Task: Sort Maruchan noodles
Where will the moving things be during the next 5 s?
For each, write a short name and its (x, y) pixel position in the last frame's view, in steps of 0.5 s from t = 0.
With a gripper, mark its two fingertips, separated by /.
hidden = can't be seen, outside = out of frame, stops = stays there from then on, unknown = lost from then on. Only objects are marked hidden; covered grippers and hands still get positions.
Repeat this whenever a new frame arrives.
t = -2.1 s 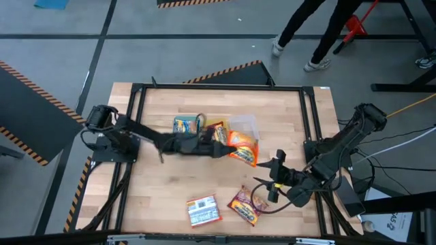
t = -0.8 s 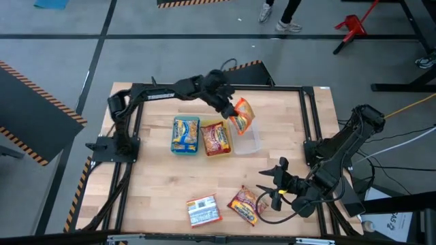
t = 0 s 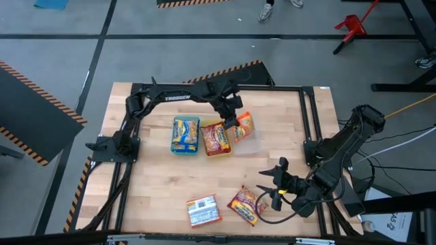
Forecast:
orange noodle packet: (243, 127) (242, 131) (242, 135) (242, 132) (241, 132) (241, 132) (242, 133) stops
robot's left gripper: (239, 126)/(239, 126) (238, 130)/(238, 131) (238, 132)/(238, 134) (235, 119)/(236, 123) (233, 115)/(235, 120) (230, 117)/(230, 122) (227, 131)/(227, 137) (219, 146)/(220, 152) (197, 191)/(198, 198) (195, 201)/(195, 210) (197, 202)/(197, 211)
robot's right gripper: (256, 185)/(259, 174) (257, 185)/(259, 174) (257, 185)/(260, 173) (254, 173)/(258, 162) (249, 137)/(256, 130) (237, 127)/(243, 119) (237, 135)/(242, 127) (239, 143)/(243, 134) (247, 184)/(249, 172) (246, 187)/(249, 177) (243, 188)/(245, 177)

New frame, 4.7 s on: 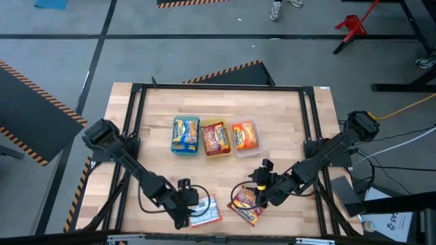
orange noodle packet with white back: (204, 210) (206, 206) (208, 202) (210, 199) (212, 197) (214, 195) (215, 195) (215, 195) (216, 196) (219, 196) (223, 197)
maroon noodle packet: (248, 206) (248, 206) (248, 206) (248, 206) (248, 205) (251, 195) (254, 181) stops
robot's left gripper: (196, 203)/(196, 212) (198, 199)/(199, 208) (199, 195)/(200, 203) (197, 193)/(199, 201) (200, 191)/(202, 199) (202, 188)/(204, 196) (203, 188)/(204, 196) (204, 188)/(205, 196) (205, 189)/(207, 197) (208, 192)/(209, 200) (209, 187)/(207, 196)
robot's right gripper: (246, 187)/(248, 177) (239, 196)/(239, 185) (231, 204)/(229, 193) (231, 200)/(227, 192) (230, 204)/(225, 196) (235, 194)/(230, 188) (236, 194)/(231, 188) (231, 199)/(225, 195) (225, 198)/(219, 194) (224, 194)/(222, 193) (228, 199)/(227, 196)

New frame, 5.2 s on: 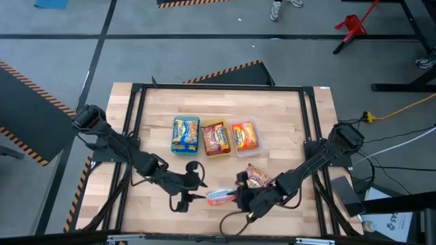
orange noodle packet with white back: (223, 196) (222, 193) (220, 191) (217, 190) (215, 188) (215, 186) (217, 174) (226, 144) (235, 130) (236, 119) (243, 118)
robot's left gripper: (208, 188)/(206, 198) (209, 186)/(207, 196) (209, 184)/(207, 194) (208, 187)/(206, 196) (211, 183)/(209, 192) (211, 182)/(210, 188) (212, 175)/(212, 182) (221, 143)/(224, 147) (226, 122)/(228, 125) (226, 113)/(227, 116) (238, 117)/(238, 120)
robot's right gripper: (228, 198)/(228, 195) (229, 196)/(229, 193) (225, 192)/(224, 189) (223, 188)/(222, 185) (220, 189)/(219, 186) (220, 189)/(219, 186) (229, 192)/(228, 179) (252, 182)/(254, 168) (261, 193)/(262, 179) stops

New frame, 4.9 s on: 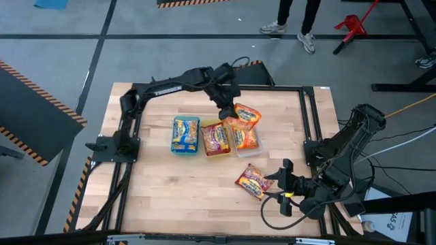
orange noodle packet with white back: (243, 117) (243, 121) (242, 124) (241, 128) (244, 123) (244, 131) (243, 137) (241, 138) (241, 136) stops
robot's left gripper: (238, 115)/(238, 118) (236, 124)/(236, 127) (233, 128)/(233, 132) (236, 125)/(236, 128) (238, 120)/(238, 124) (240, 128)/(239, 132) (239, 134)/(238, 137) (238, 135)/(236, 139) (238, 128)/(235, 135) (239, 128)/(236, 135) (240, 120)/(236, 131)

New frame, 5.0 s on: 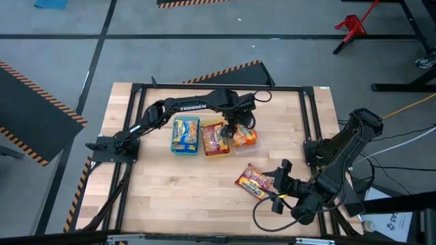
robot's left gripper: (240, 120)/(236, 131) (242, 115)/(238, 127) (236, 109)/(234, 123) (229, 128)/(230, 146) (214, 161)/(214, 184) (199, 185)/(197, 211) (192, 187)/(190, 214) (202, 186)/(204, 213) (224, 192)/(226, 216) (207, 207)/(206, 236) (226, 204)/(222, 232)
robot's right gripper: (258, 188)/(262, 175) (259, 186)/(263, 174) (258, 171)/(264, 160) (258, 130)/(264, 120) (249, 127)/(254, 118) (251, 134)/(256, 125) (239, 151)/(242, 143) (237, 127)/(242, 118) (234, 127)/(238, 117) (236, 157)/(235, 144) (264, 204)/(266, 191)

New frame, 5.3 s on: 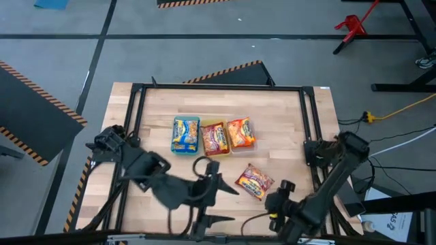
maroon noodle packet: (254, 181) (254, 181) (254, 181) (252, 181) (244, 182) (236, 183) (229, 183) (227, 180) (226, 180) (225, 180) (223, 182)
robot's left gripper: (239, 195)/(235, 219) (246, 185)/(242, 203) (250, 178)/(249, 192) (241, 182)/(244, 193) (234, 194)/(239, 206) (220, 182)/(227, 188) (219, 190)/(225, 195) (216, 192)/(223, 196) (215, 189)/(222, 193) (211, 196)/(219, 197) (210, 192)/(218, 193)
robot's right gripper: (267, 207)/(270, 195) (266, 200)/(268, 185) (280, 216)/(285, 201) (264, 174)/(276, 165) (255, 182)/(263, 172) (239, 185)/(246, 173) (230, 178)/(236, 166) (230, 176)/(235, 165) (232, 174)/(240, 164) (233, 174)/(240, 165) (229, 176)/(236, 165)

